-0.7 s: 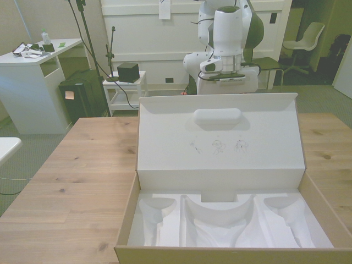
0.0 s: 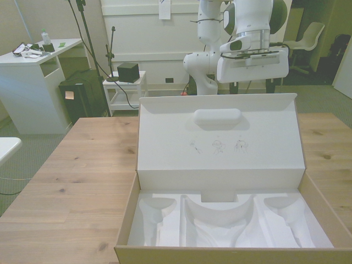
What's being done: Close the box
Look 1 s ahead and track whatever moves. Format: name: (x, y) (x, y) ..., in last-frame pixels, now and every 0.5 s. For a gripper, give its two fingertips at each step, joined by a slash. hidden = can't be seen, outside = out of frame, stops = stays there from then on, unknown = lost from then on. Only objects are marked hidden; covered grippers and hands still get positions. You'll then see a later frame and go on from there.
cardboard box lid: (219, 141) (221, 139) (228, 144)
gripper: (238, 113)/(264, 110) (246, 111)/(277, 109) (242, 122)/(280, 121)

